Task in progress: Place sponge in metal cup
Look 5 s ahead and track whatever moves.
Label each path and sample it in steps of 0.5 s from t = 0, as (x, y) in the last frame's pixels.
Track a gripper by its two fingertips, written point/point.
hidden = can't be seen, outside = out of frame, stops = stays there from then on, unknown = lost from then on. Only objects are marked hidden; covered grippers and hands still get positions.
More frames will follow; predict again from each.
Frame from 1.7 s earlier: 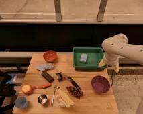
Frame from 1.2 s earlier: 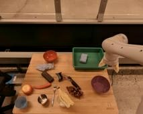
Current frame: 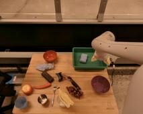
robot's right gripper: (95, 61)/(110, 65) (85, 56)/(100, 59) (80, 52)/(94, 55) (80, 52)/(93, 55) (79, 51)/(91, 55) (80, 52)/(92, 55) (81, 52)/(92, 57) (81, 53)/(92, 58) (80, 53)/(91, 57) (80, 54)/(90, 57) (83, 55)/(88, 57)

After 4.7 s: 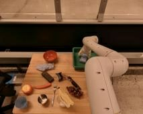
blue sponge: (84, 58) (83, 58) (83, 55) (81, 52) (75, 55) (69, 59) (68, 60) (65, 63) (57, 72) (50, 80) (46, 85)
robot's right gripper: (81, 55)/(89, 57) (84, 56)/(87, 56) (86, 52)/(87, 52) (84, 48)/(85, 48) (78, 51)/(79, 51) (70, 56)/(71, 56) (70, 56)/(71, 56) (67, 59)/(67, 59) (58, 67)/(58, 66) (48, 76)/(49, 76) (47, 79)/(48, 79)

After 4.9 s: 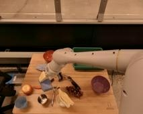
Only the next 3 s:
blue sponge: (46, 85) (46, 86) (41, 96) (39, 98) (40, 98) (41, 99) (43, 99)
robot's right gripper: (47, 79)/(48, 79) (47, 80)/(48, 80) (42, 89)/(43, 89) (38, 93)/(39, 92) (38, 93)/(44, 91) (35, 95)/(49, 90) (35, 96)/(50, 90)

